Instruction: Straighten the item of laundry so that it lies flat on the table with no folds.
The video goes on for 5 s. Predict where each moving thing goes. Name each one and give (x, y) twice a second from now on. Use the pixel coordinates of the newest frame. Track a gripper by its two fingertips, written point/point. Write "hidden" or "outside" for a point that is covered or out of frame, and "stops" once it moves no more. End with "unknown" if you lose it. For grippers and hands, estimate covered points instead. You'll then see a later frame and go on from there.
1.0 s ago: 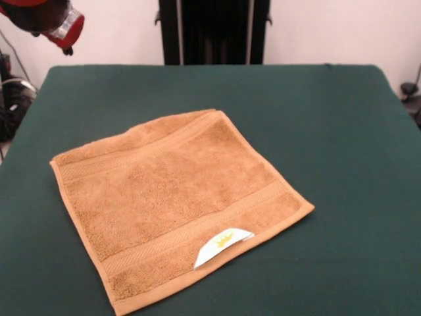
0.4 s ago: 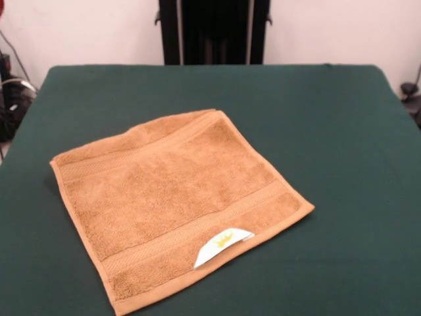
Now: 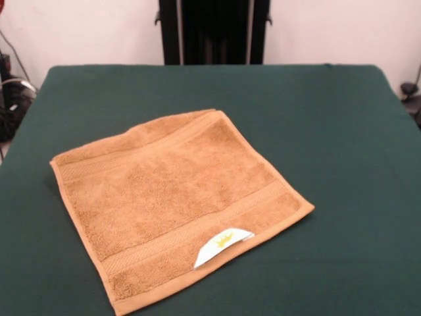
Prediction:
gripper: outside (18, 70)/outside (55, 83)/(30, 70) (102, 92)/(74, 81) (155, 104)/(126, 94) (165, 116)/(136, 106) (154, 139)/(127, 128) (179, 163)/(154, 150) (201, 176)/(177, 161) (200, 150)/(178, 134) (195, 96)/(175, 77)

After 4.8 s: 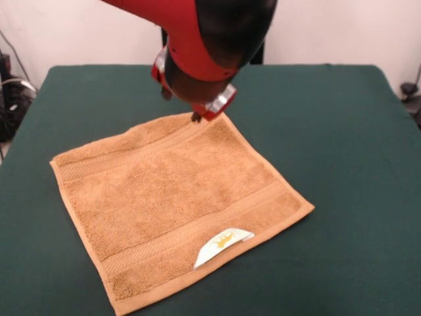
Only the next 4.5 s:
gripper: (193, 119)/(172, 101) (194, 102)/(175, 83) (190, 135)/(170, 116) (193, 144)/(174, 125) (198, 146)/(179, 127) (200, 152)/(182, 135) (201, 153)/(184, 136) (200, 138)/(184, 122) (190, 130)/(175, 115) (188, 132)/(173, 116)

